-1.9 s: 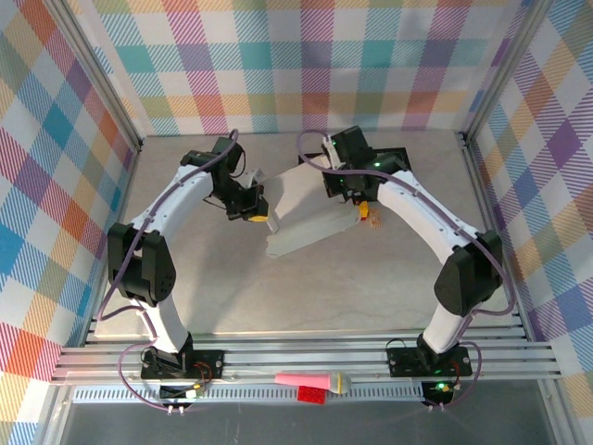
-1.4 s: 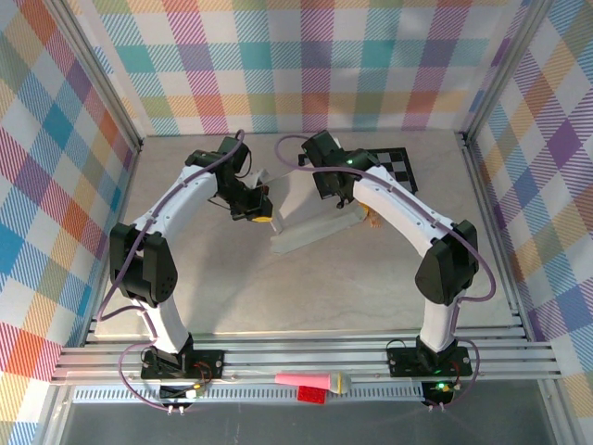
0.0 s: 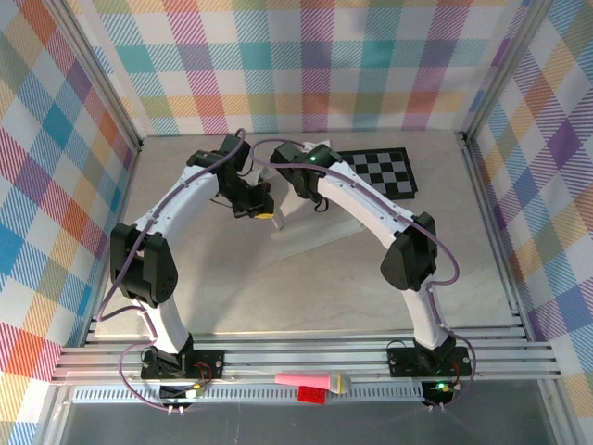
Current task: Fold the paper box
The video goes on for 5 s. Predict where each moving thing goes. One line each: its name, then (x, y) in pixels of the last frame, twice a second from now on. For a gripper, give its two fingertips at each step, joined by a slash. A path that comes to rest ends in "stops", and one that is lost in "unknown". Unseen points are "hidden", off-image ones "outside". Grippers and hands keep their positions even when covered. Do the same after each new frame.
white paper box: (309, 197) (307, 216) (304, 236) (302, 244) (301, 245) (298, 244) (298, 245) (300, 245) (303, 245) (307, 241) (300, 247)
robot's left gripper: (273, 215)/(273, 215) (274, 241)/(274, 241) (272, 237)/(279, 236) (273, 234)/(275, 234) (270, 233)/(270, 233) (269, 231)/(269, 231) (269, 233)/(269, 233) (258, 233)/(270, 232) (264, 227)/(278, 227) (227, 225)/(239, 219) (221, 263)/(230, 257)
robot's right gripper: (339, 180)/(340, 180) (340, 222)/(341, 222) (341, 234)/(342, 234) (339, 235)/(340, 235) (338, 238)/(338, 238) (337, 240)/(337, 240) (337, 242)/(338, 242) (338, 244)/(338, 244) (339, 242)/(340, 242) (342, 254)/(342, 254) (321, 279)/(321, 279)

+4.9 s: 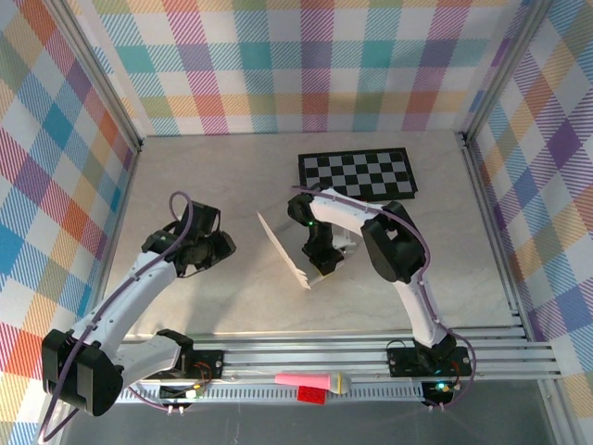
white paper box: (302, 247) (291, 248) (291, 248) (291, 248) (291, 248) (292, 247) (297, 247) (306, 247) (313, 246) stops
robot's left gripper: (218, 253)/(228, 247) (239, 268)/(247, 261) (247, 249)/(255, 242) (251, 240)/(258, 234) (253, 240)/(259, 234) (239, 233)/(248, 227) (217, 248)/(227, 243) (220, 260)/(230, 256) (226, 263)/(238, 259) (242, 244)/(255, 244) (258, 236)/(271, 240)
robot's right gripper: (325, 276)/(325, 276) (305, 284)/(309, 290) (306, 242)/(321, 258) (257, 220)/(274, 223) (257, 227)/(266, 227) (269, 217)/(269, 217) (294, 202)/(295, 202) (313, 209)/(313, 209) (317, 206)/(320, 215) (356, 171)/(372, 180) (362, 213)/(378, 205)

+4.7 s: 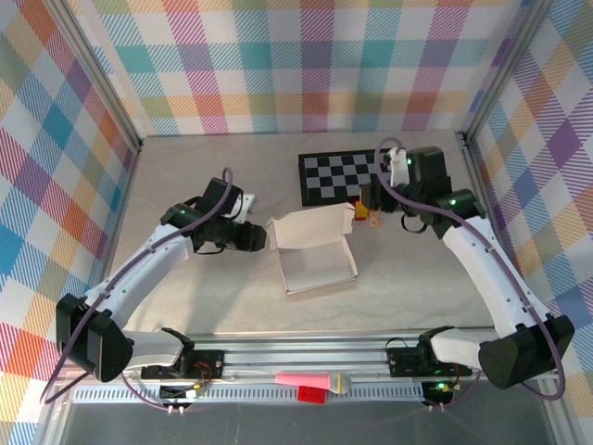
white paper box: (314, 248) (314, 248) (314, 248) (314, 248) (314, 246) (313, 245) (306, 239) (299, 233) (286, 224) (271, 213) (267, 208)
robot's left gripper: (249, 240)/(262, 241) (260, 234)/(272, 237) (267, 231)/(276, 234) (270, 232)/(275, 233) (272, 228)/(273, 228) (270, 226)/(271, 226) (269, 226)/(269, 226) (262, 212)/(262, 212) (240, 202)/(240, 202) (230, 194)/(230, 194) (234, 199)/(234, 199)
robot's right gripper: (364, 193)/(381, 192) (357, 221)/(371, 210) (350, 220)/(360, 209) (345, 219)/(351, 212) (344, 218)/(348, 214) (347, 218)/(349, 216) (345, 218)/(345, 217) (335, 209)/(336, 209) (310, 199)/(310, 199) (293, 184)/(293, 184) (295, 194)/(295, 194)

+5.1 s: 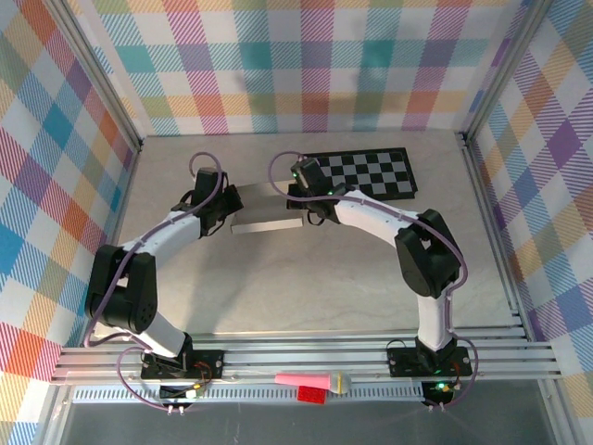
white paper box: (267, 208) (276, 216) (285, 224) (294, 229) (297, 218) (294, 227) (293, 236) (293, 240) (292, 243) stops
robot's left gripper: (234, 199)/(234, 199) (236, 213)/(236, 213) (245, 216)/(245, 216) (251, 220)/(251, 220) (252, 221)/(252, 221) (250, 220)/(250, 220) (253, 215)/(253, 215) (256, 216)/(256, 216) stops
robot's right gripper: (295, 195)/(295, 195) (296, 201)/(297, 201) (291, 215)/(310, 220) (293, 214)/(314, 225) (333, 159)/(353, 171) (306, 163)/(318, 172) (311, 191)/(324, 200) (316, 206)/(328, 215) (319, 217)/(332, 227) (317, 221)/(327, 231) (317, 223)/(324, 230)

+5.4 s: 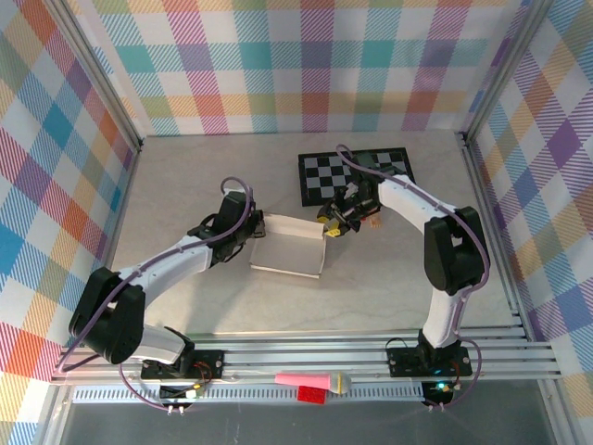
white paper box: (288, 246) (288, 252) (288, 254) (288, 250) (287, 251) (289, 251) (290, 252) (286, 254) (288, 256) stops
robot's left gripper: (258, 219)/(258, 219) (257, 228)/(257, 228) (255, 241)/(256, 241) (251, 260)/(259, 258) (237, 275)/(252, 270) (220, 229)/(243, 222) (251, 235)/(264, 232) (255, 247)/(260, 245) (254, 249)/(261, 247) stops
robot's right gripper: (317, 225)/(324, 232) (316, 234)/(324, 240) (316, 240)/(323, 245) (317, 248)/(324, 252) (318, 253)/(325, 257) (319, 252)/(328, 256) (318, 250)/(327, 254) (321, 252)/(330, 255) (317, 253)/(332, 258) (318, 259)/(328, 262) (320, 259)/(328, 261)

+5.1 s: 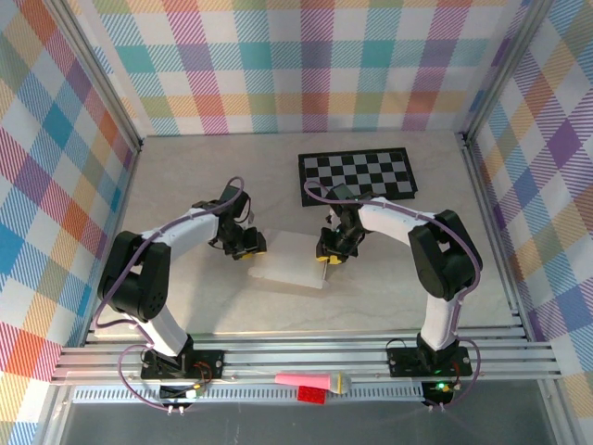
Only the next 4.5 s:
robot's left gripper: (252, 255)/(262, 252) (255, 257)/(262, 255) (255, 257)/(261, 256) (261, 260)/(265, 259) (262, 261)/(265, 260) (262, 261)/(263, 261) (260, 261)/(260, 261) (260, 261)/(260, 261) (258, 261)/(258, 261) (242, 250)/(253, 246)
robot's right gripper: (321, 259)/(328, 261) (322, 259)/(329, 261) (321, 258)/(332, 261) (329, 255)/(344, 261) (328, 253)/(342, 260) (320, 247)/(333, 255) (320, 246)/(334, 254) (314, 244)/(326, 253) (307, 243)/(315, 250) (309, 243)/(313, 248)

